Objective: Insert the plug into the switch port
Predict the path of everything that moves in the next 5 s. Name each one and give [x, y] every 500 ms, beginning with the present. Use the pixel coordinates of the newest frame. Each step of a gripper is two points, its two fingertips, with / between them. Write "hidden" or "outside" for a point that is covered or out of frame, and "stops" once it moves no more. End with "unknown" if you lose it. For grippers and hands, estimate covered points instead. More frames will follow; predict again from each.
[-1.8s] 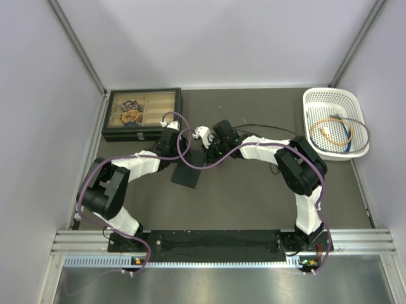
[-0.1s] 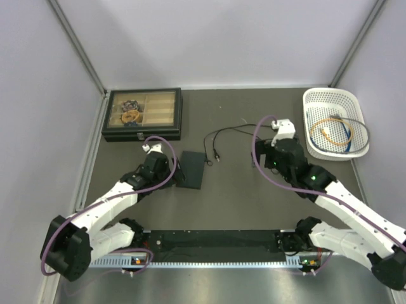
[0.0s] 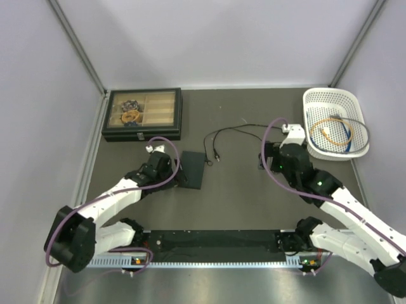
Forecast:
black network switch: [191, 170] [205, 172] [216, 173] stops
black power adapter with cord: [287, 147] [287, 147] [280, 143] [253, 126] [236, 115] stops
robot's left gripper: [167, 185]/[186, 180] [184, 183]/[203, 180] [223, 187]/[240, 187] [204, 169]/[223, 169] [199, 179]/[219, 179] [168, 147]/[191, 146] [148, 146]/[173, 147] [141, 143]/[166, 141] stops
robot's right gripper: [261, 154]/[284, 154] [284, 159]/[305, 169] [278, 155]/[296, 165] [236, 123]/[254, 127] [288, 102]/[308, 110] [317, 109]/[336, 118] [322, 117]/[331, 122] [326, 118]/[330, 121] [323, 117]/[325, 120] [324, 122]/[324, 122] [342, 90]/[343, 91]

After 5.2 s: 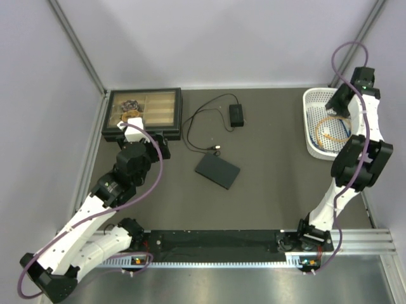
yellow ethernet cable: [334, 131] [333, 131] [333, 132] [335, 128] [340, 114] [319, 83] [273, 141] [262, 147] [253, 151] [250, 152] [249, 154]
robot's left gripper: [141, 142]/[165, 140] [142, 142]/[166, 140] [142, 142]/[167, 141] [142, 142]/[166, 141] [141, 142]/[166, 140] [141, 143]/[166, 141] [142, 143]/[166, 141] [145, 144]/[169, 142] [169, 154]/[190, 151] [185, 167]/[204, 164] [193, 167]/[211, 163]
robot's right gripper: [328, 110]/[335, 115] [316, 133]/[323, 136] [314, 140]/[318, 141] [315, 139]/[315, 139] [333, 109]/[333, 109] [303, 84]/[303, 84] [269, 148]/[269, 148] [263, 167]/[279, 167] [241, 169]/[257, 170] [228, 170]/[241, 174] [220, 164]/[233, 168]

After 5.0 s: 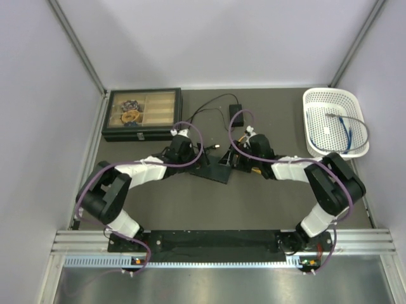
black network switch: [212, 168] [203, 167] [194, 166] stops
yellow ethernet cable: [249, 154] [249, 154] [249, 154] [250, 152] [252, 149] [252, 148] [252, 148] [252, 148] [252, 148] [260, 158] [254, 159]
robot's left gripper: [192, 167]/[210, 163] [178, 177]/[195, 170] [172, 171]/[190, 164] [155, 150]/[178, 150] [152, 154]/[175, 155] [156, 156]/[178, 157] [192, 164]/[213, 164] [225, 169]/[243, 167] [233, 171]/[243, 170] [240, 174]/[240, 174] [228, 170]/[229, 170]
robot's right gripper: [219, 163]/[232, 167] [194, 146]/[205, 147] [223, 143]/[239, 141] [252, 174]/[269, 173] [220, 185]/[236, 181] [219, 175]/[236, 168] [264, 163]/[285, 164] [275, 164]/[297, 169] [275, 165]/[297, 170] [273, 164]/[295, 169] [254, 167]/[271, 163]

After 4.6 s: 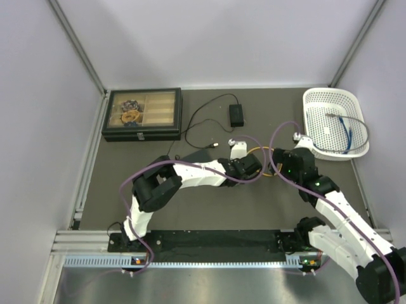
yellow ethernet cable: [263, 161] [250, 158] [242, 177] [243, 182] [246, 182] [245, 189] [244, 203] [241, 210] [240, 211] [240, 209] [244, 206]
robot's left gripper: [240, 176]/[240, 176] [221, 167]/[221, 167] [210, 175]/[210, 175] [210, 178]/[210, 178] [211, 176]/[211, 176] [211, 176]/[211, 177] [195, 160]/[207, 164] [203, 164]/[213, 165] [211, 165]/[217, 165] [216, 164]/[220, 165] [218, 164]/[218, 164]
robot's right gripper: [270, 164]/[291, 168] [249, 170]/[263, 163] [227, 189]/[234, 170] [216, 178]/[218, 167] [212, 179]/[213, 171] [213, 176]/[213, 174] [217, 181]/[217, 179] [217, 178]/[218, 177] [219, 176]/[220, 175] [220, 172]/[222, 170] [219, 173]/[224, 169]

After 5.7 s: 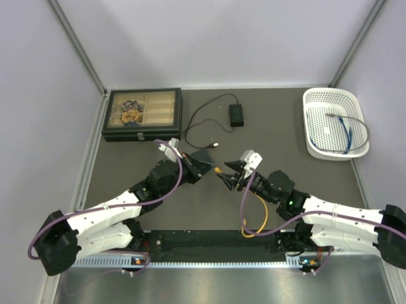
yellow ethernet cable: [249, 203] [249, 202] [249, 202] [249, 202] [249, 204] [246, 205] [238, 202] [232, 199] [230, 199] [227, 198] [226, 198]
robot's left gripper: [214, 166]/[214, 166] [214, 165]/[214, 165] [214, 166]/[214, 166] [214, 166]/[214, 166] [196, 166]/[209, 161] [181, 155]/[201, 152] [185, 154]/[203, 151] stops
robot's right gripper: [218, 172]/[224, 164] [216, 172]/[221, 166] [217, 170]/[219, 168] [217, 170]/[218, 169] [218, 173]/[219, 172] [221, 183]/[222, 182] [217, 177]/[218, 176] [214, 173]/[215, 173] [214, 176]/[216, 175] [215, 174]/[217, 173] [215, 173]/[217, 172]

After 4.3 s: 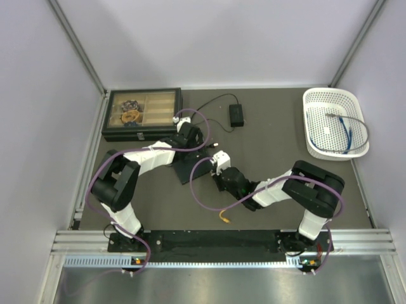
robot's left gripper: [187, 155]/[204, 152] [187, 155]/[204, 151] [187, 156]/[204, 152] [187, 156]/[204, 152] [187, 156]/[204, 153] [189, 156]/[203, 155] [190, 156]/[205, 155] [191, 156]/[206, 156] stops
robot's right gripper: [215, 175]/[216, 174] [216, 173]/[217, 172] [215, 172]/[216, 171] [215, 170]/[216, 170] [215, 170]/[216, 169] stops

